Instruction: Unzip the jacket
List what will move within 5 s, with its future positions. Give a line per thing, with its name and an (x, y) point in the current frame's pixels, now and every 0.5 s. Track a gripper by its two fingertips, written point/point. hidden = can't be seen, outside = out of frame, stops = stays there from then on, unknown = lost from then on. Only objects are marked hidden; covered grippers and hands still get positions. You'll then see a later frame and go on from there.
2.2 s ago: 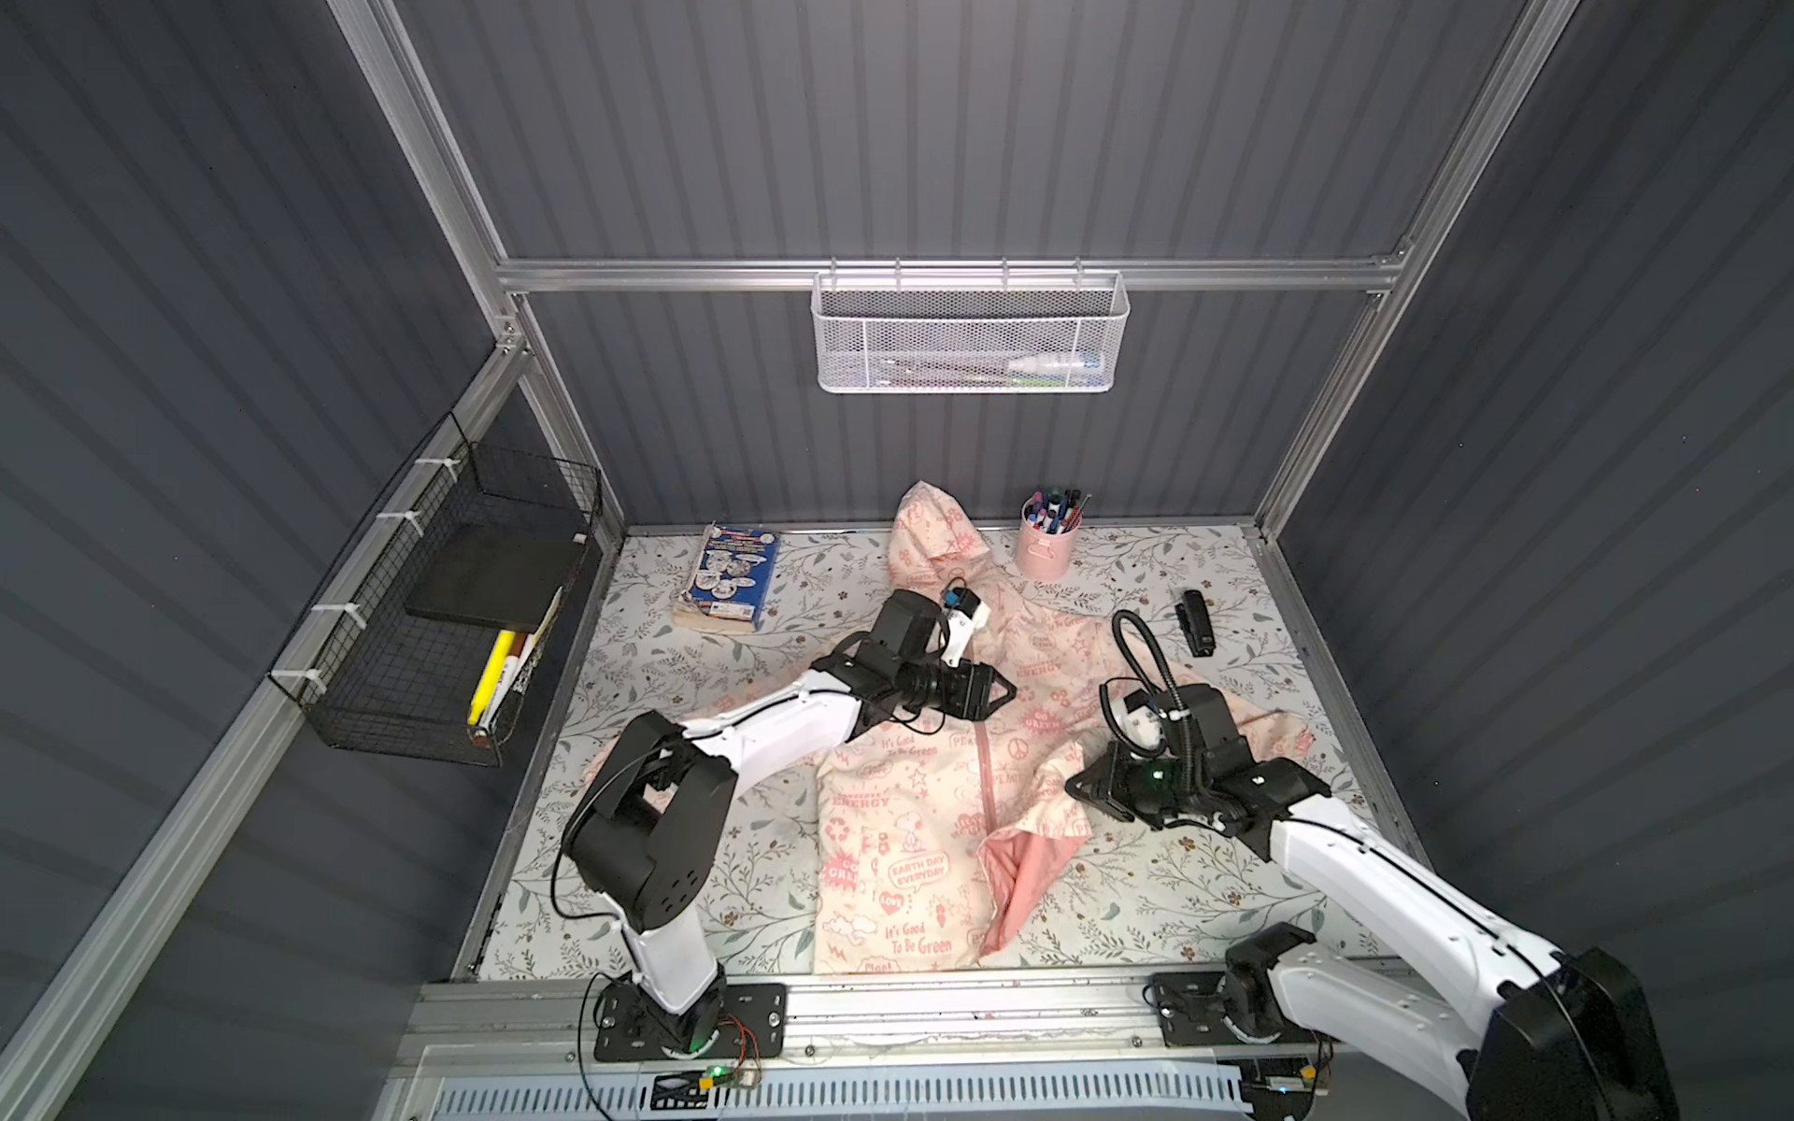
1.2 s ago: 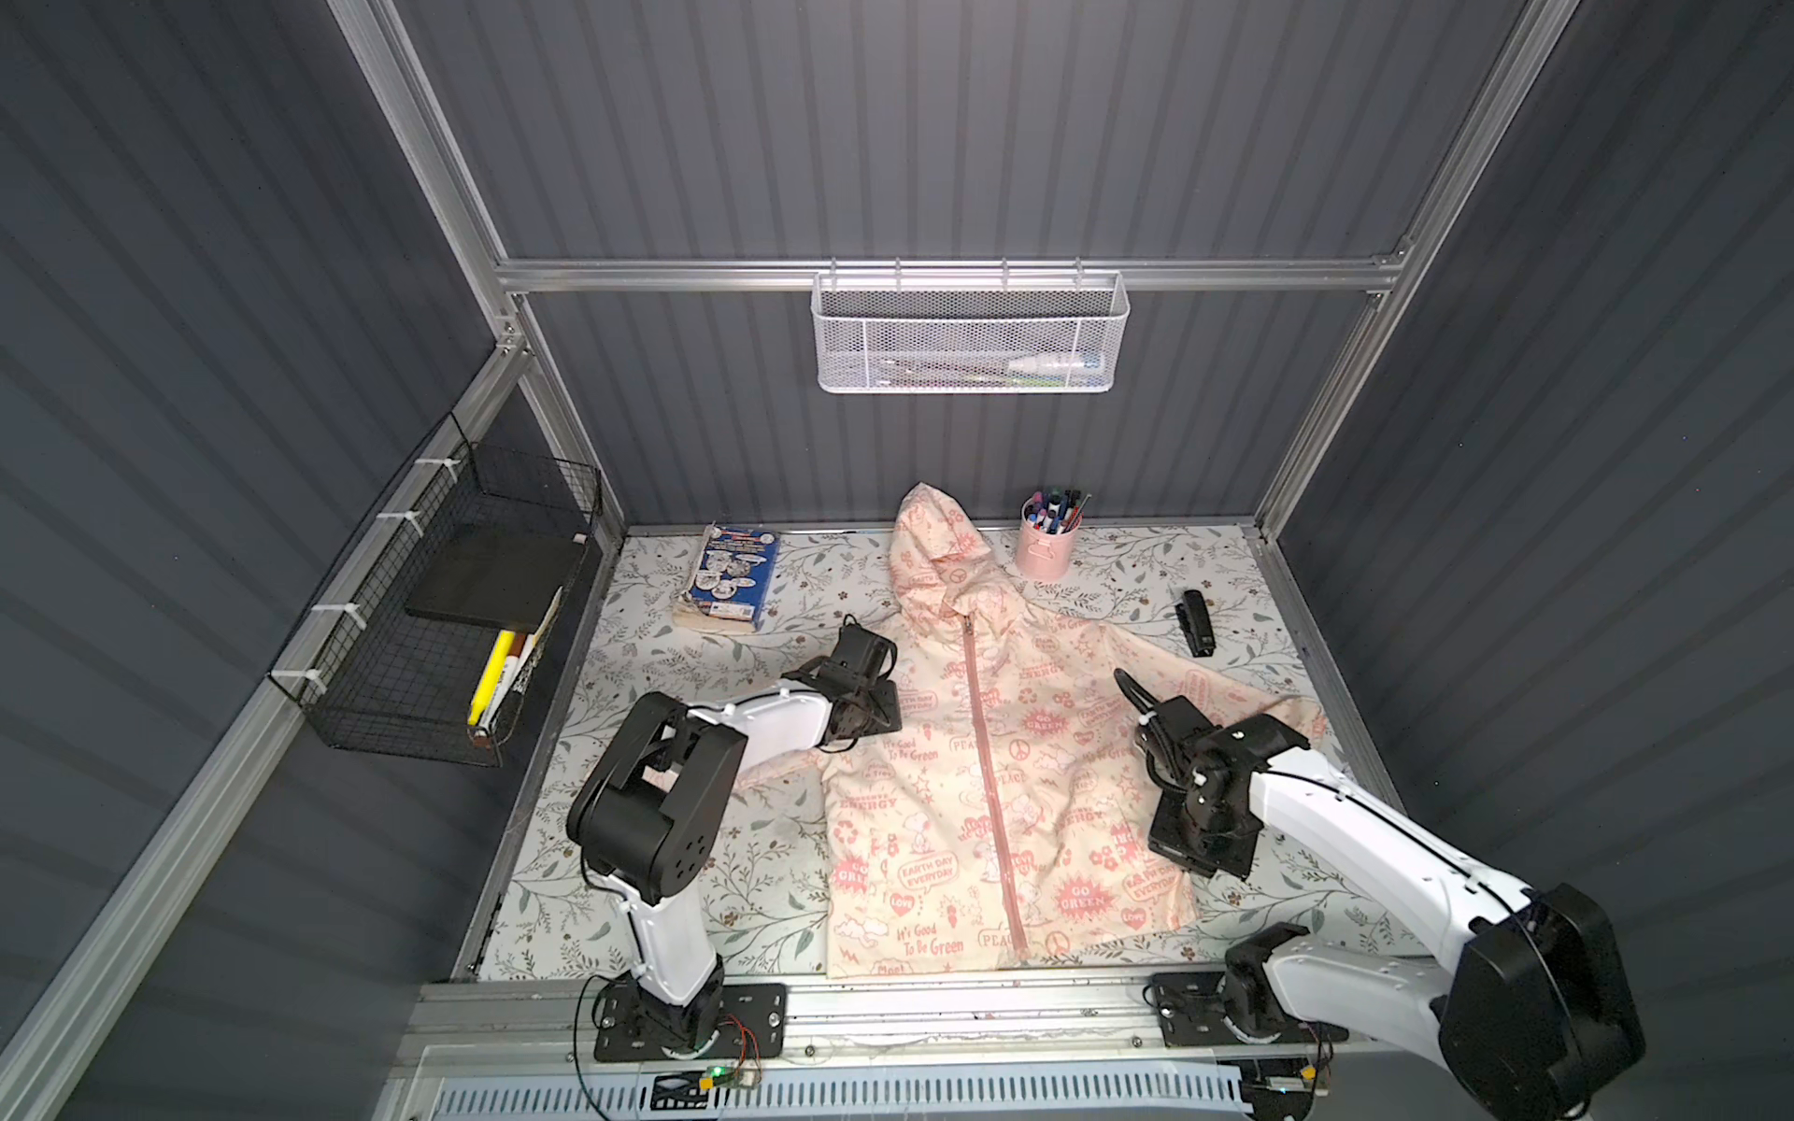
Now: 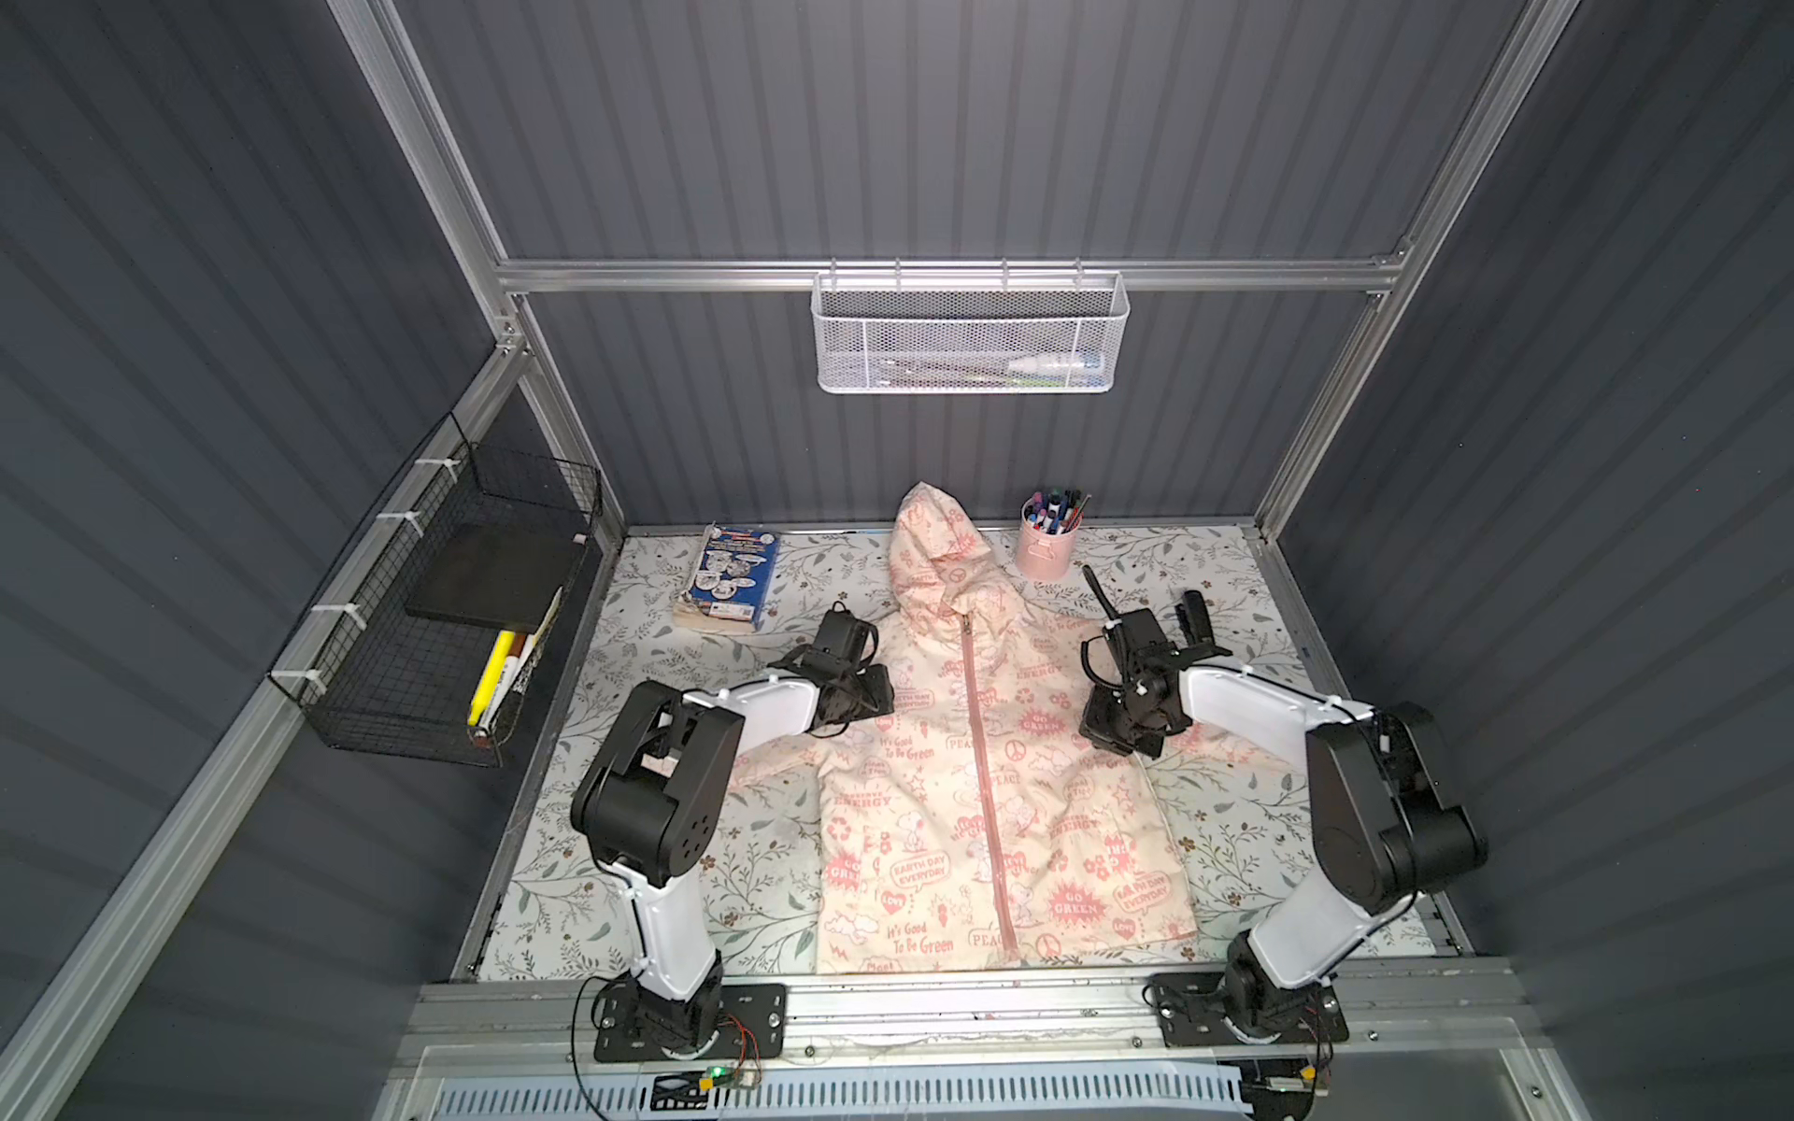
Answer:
left gripper: (894, 695)/(886, 712) (884, 682)/(875, 699) (884, 626)/(876, 645) (922, 560)/(914, 582) (954, 579)/(944, 595) (959, 583)/(949, 597) (959, 594)/(950, 606) stops
right gripper: (1085, 729)/(1099, 745) (1095, 750)/(1109, 766) (1067, 713)/(1081, 729) (1014, 638)/(1028, 652) (975, 614)/(989, 628) (966, 603)/(979, 617) stops

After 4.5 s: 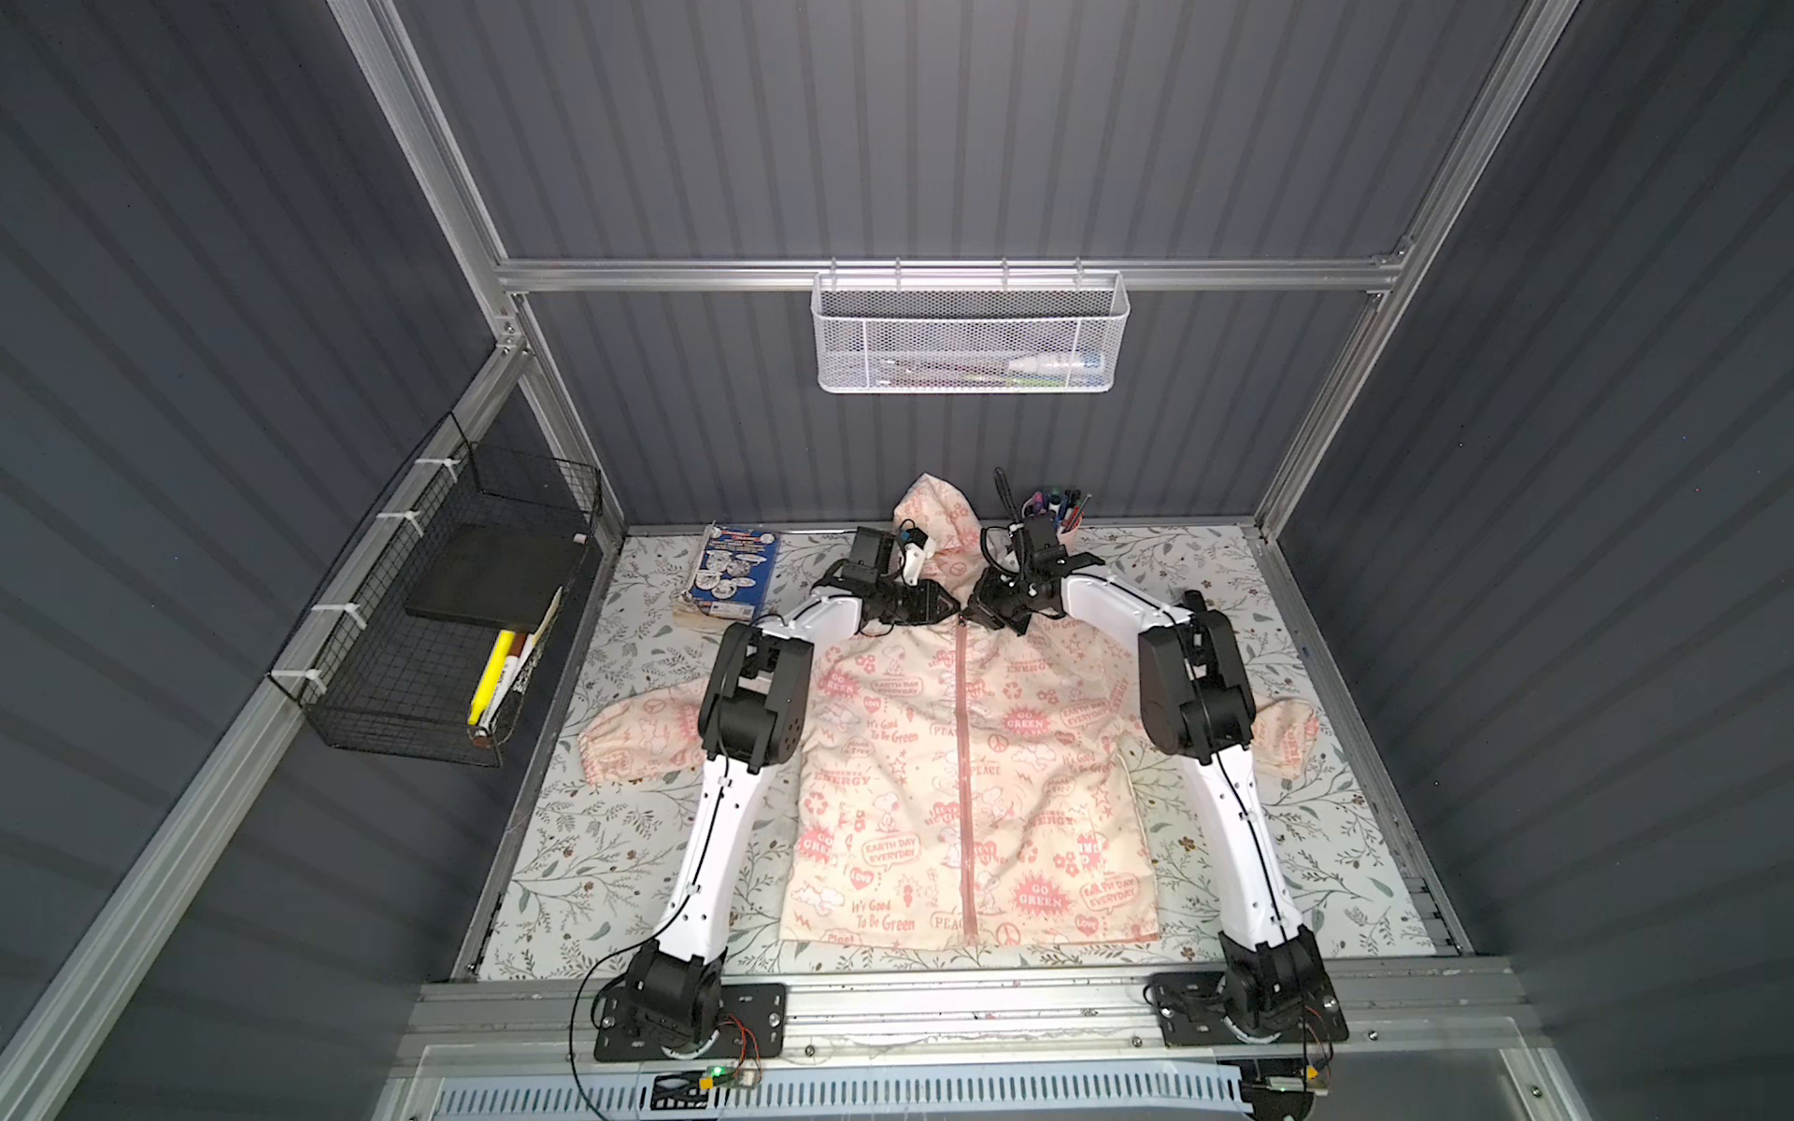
left gripper: (959, 603)/(953, 611) (959, 603)/(953, 611) (963, 609)/(957, 617) (972, 611)/(967, 617) (975, 596)/(973, 601) (972, 579)/(970, 585) stops
right gripper: (961, 611)/(973, 622) (965, 611)/(974, 622) (970, 611)/(979, 622) (980, 607)/(987, 617) (985, 595)/(991, 603) (982, 584)/(988, 592) (978, 568)/(984, 577) (974, 546)/(980, 556) (970, 548)/(975, 559) (966, 562)/(972, 572) (968, 574)/(973, 582)

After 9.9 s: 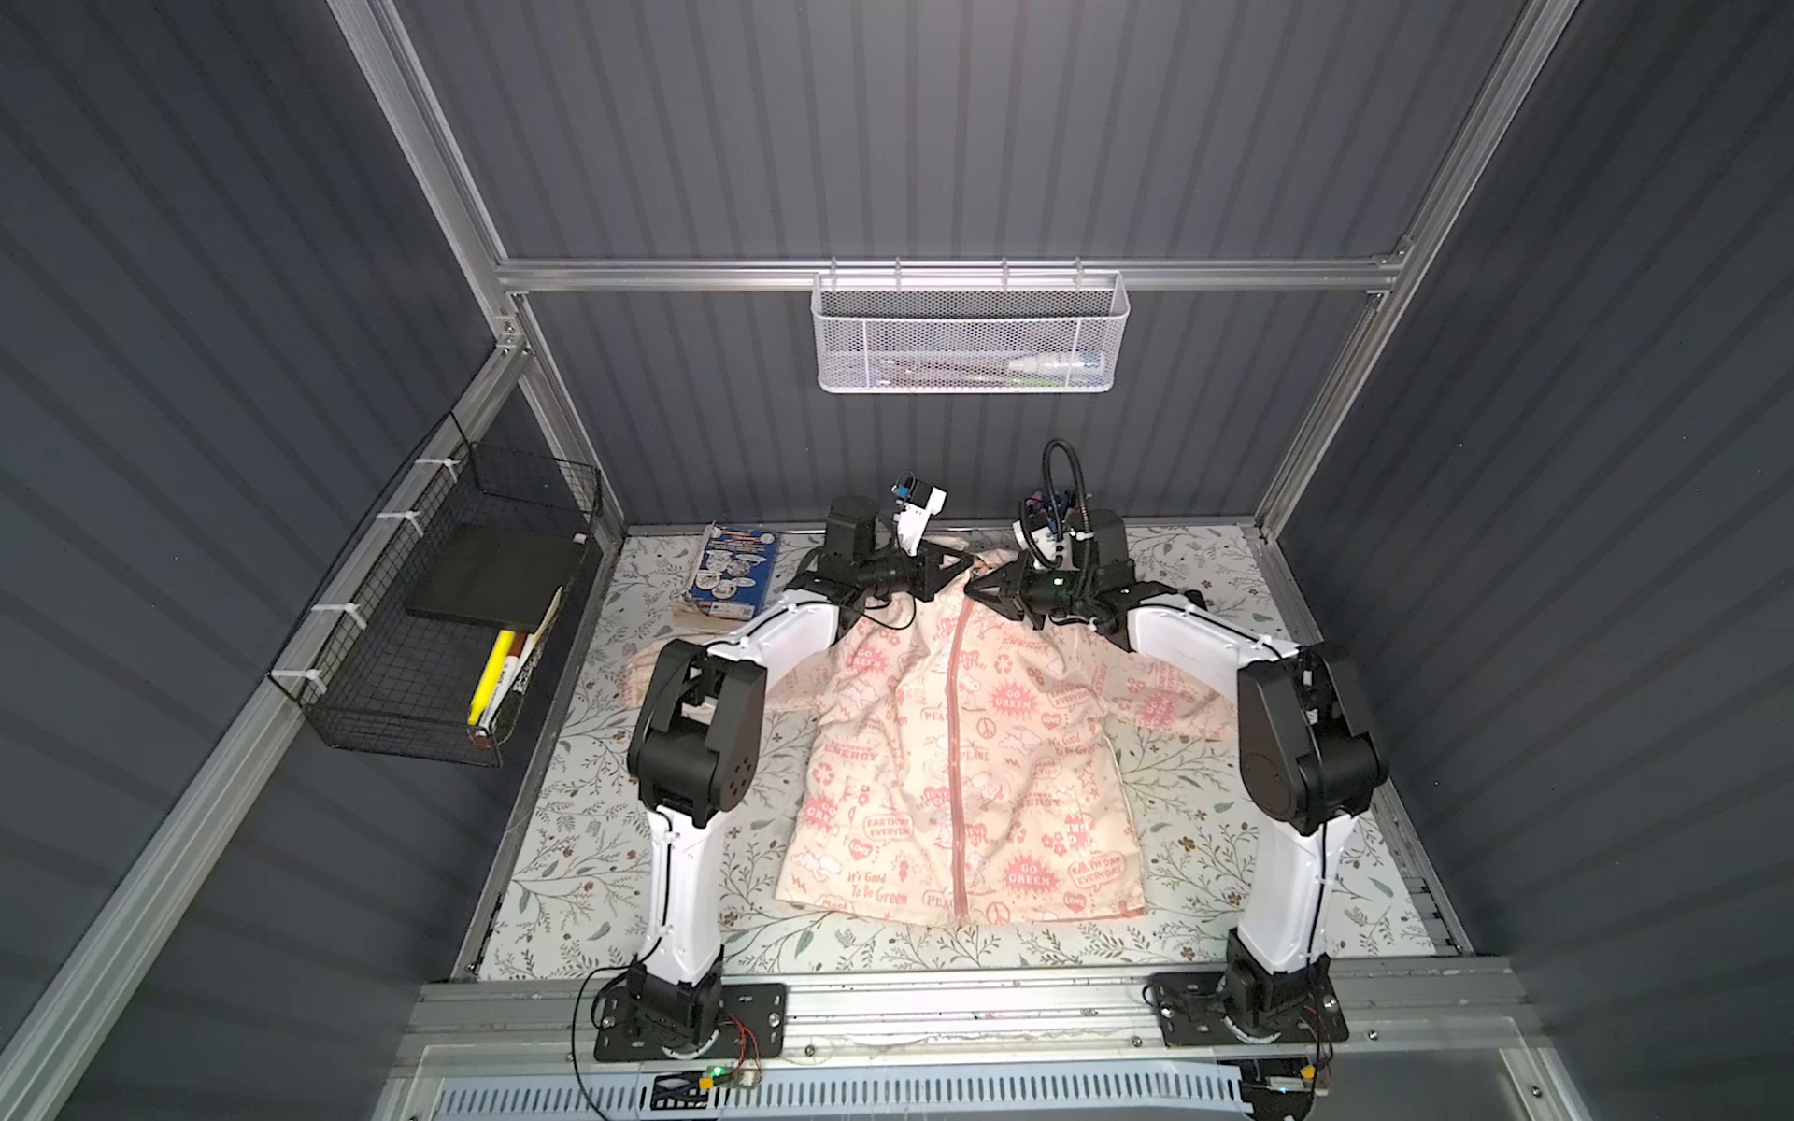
left gripper: (973, 558)/(970, 563) (971, 555)/(968, 560) (968, 551)/(965, 557) (959, 546)/(956, 552) (949, 542)/(947, 547) (943, 541)/(940, 546) (937, 539)/(934, 545) (931, 538)/(928, 544) (926, 536)/(923, 542) stops
right gripper: (964, 586)/(967, 591) (960, 603)/(962, 608) (955, 622)/(958, 628) (950, 649)/(953, 654) (946, 676)/(948, 681) (939, 705)/(941, 710) (938, 733)/(941, 739) (945, 761)/(947, 767) (952, 783)/(955, 788) (956, 799)/(959, 804) (961, 830)/(964, 835)

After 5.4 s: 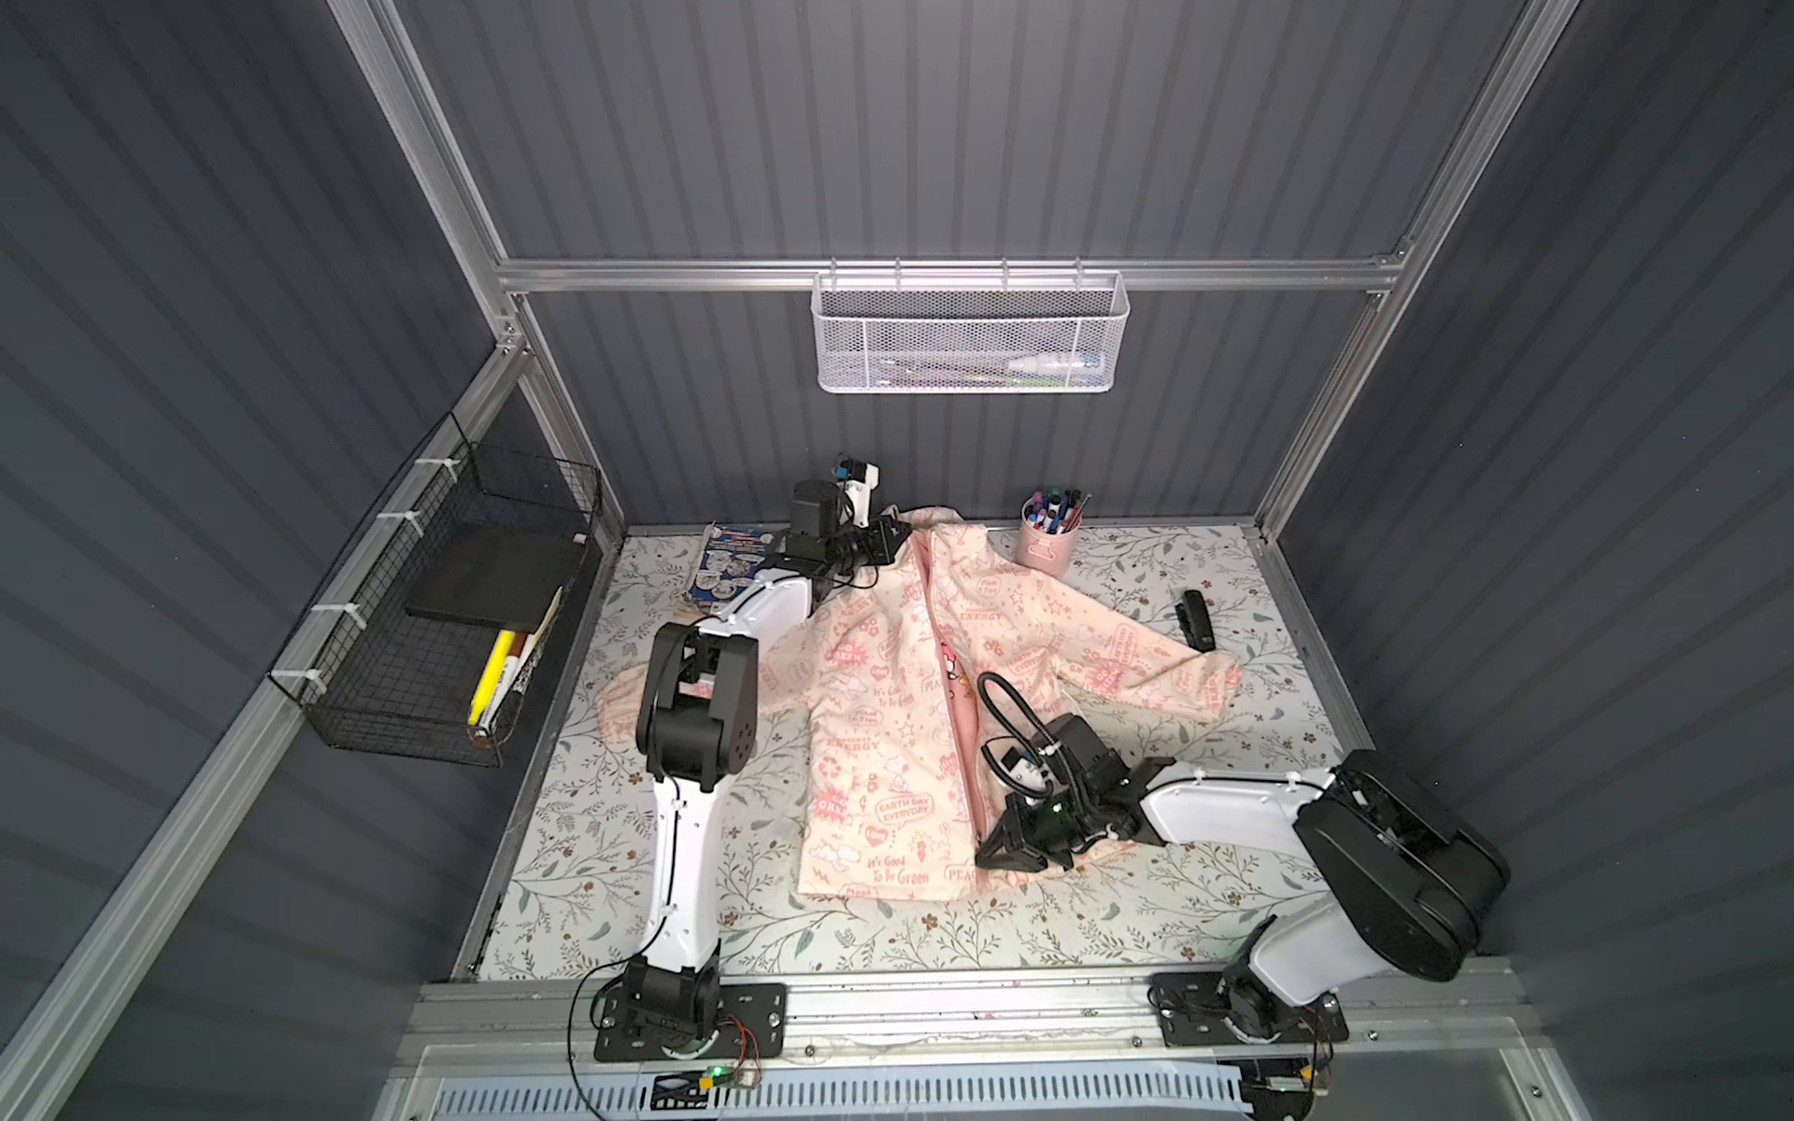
left gripper: (911, 527)/(908, 532) (911, 527)/(908, 532) (911, 530)/(908, 535) (908, 530)/(905, 536) (900, 531)/(898, 537) (885, 525)/(881, 537) (900, 536)/(889, 565) (863, 600)/(857, 633) (877, 759)/(871, 784) (870, 818)/(862, 843) (851, 847)/(840, 864)
right gripper: (975, 858)/(978, 863) (990, 888)/(992, 894) (998, 894)/(1001, 900) (1006, 896)/(1009, 902) (1018, 897)/(1022, 904) (1028, 903)/(1037, 913) (1022, 856)/(1033, 870) (1088, 754)/(1105, 770) (1110, 752)/(1130, 766) (1110, 758)/(1130, 772) (1108, 768)/(1125, 780)

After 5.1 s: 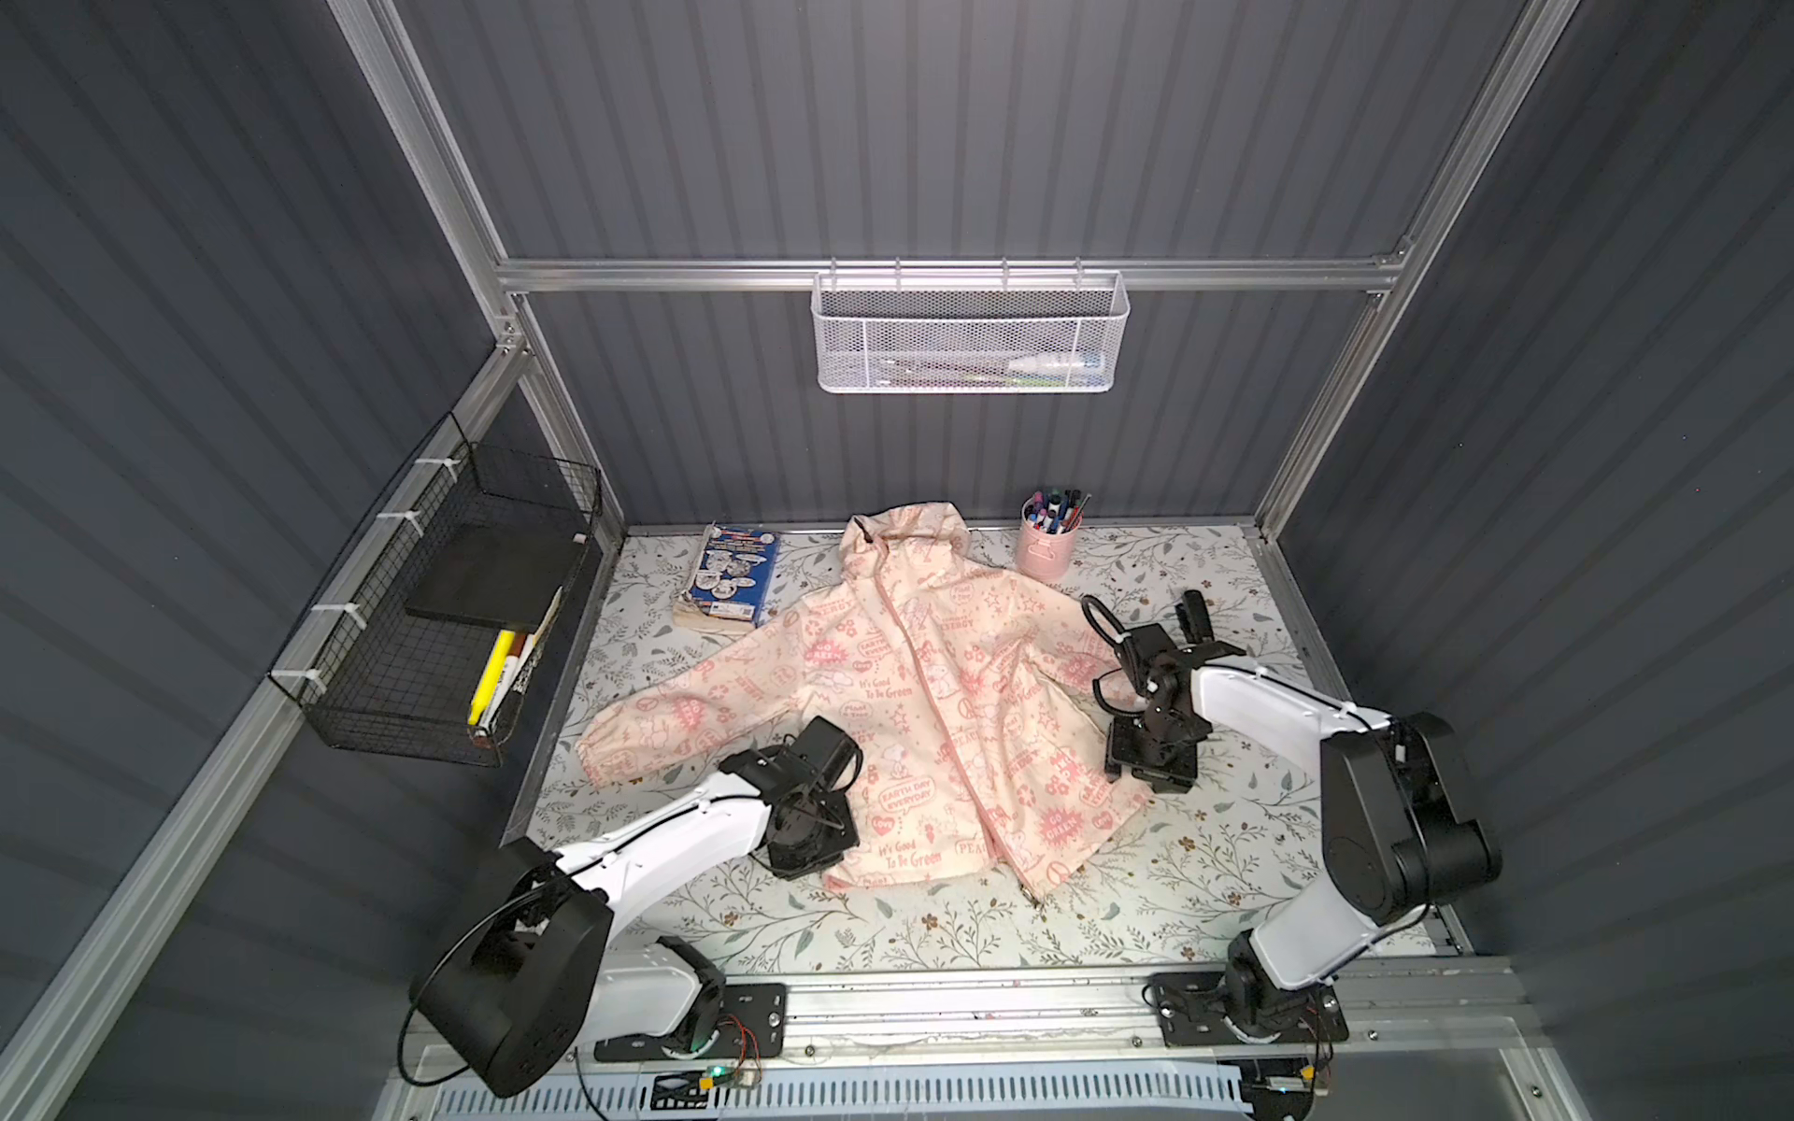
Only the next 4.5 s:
pink patterned hooded jacket: (922, 703) (929, 717) (935, 731) (936, 734) (936, 734) (937, 735) (940, 738) (942, 740) stops
left gripper: (847, 852)/(835, 866) (824, 838)/(812, 851) (801, 824)/(789, 835) (801, 689)/(783, 707) (765, 635)/(746, 655) (740, 650)/(720, 670) (723, 667)/(703, 687) stops
right gripper: (1107, 771)/(1124, 782) (1110, 808)/(1127, 820) (1112, 845)/(1129, 858) (1117, 724)/(1134, 740) (1134, 674)/(1153, 693) (1171, 677)/(1190, 698) (1214, 684)/(1235, 707) (1237, 682)/(1259, 704) (1237, 710)/(1256, 730) (1267, 712)/(1287, 737)

